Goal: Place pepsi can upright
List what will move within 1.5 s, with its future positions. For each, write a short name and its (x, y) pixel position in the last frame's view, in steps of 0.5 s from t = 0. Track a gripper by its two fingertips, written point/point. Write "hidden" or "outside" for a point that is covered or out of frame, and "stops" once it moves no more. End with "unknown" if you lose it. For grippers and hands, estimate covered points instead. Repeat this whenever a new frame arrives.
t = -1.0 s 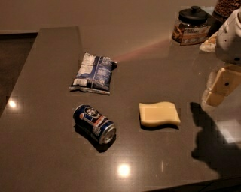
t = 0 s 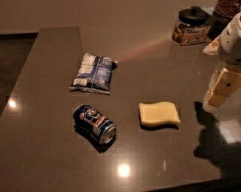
robot gripper: (208, 109)/(204, 51) (207, 109)/(203, 53) (203, 110)/(197, 58) (205, 110)/(200, 59)

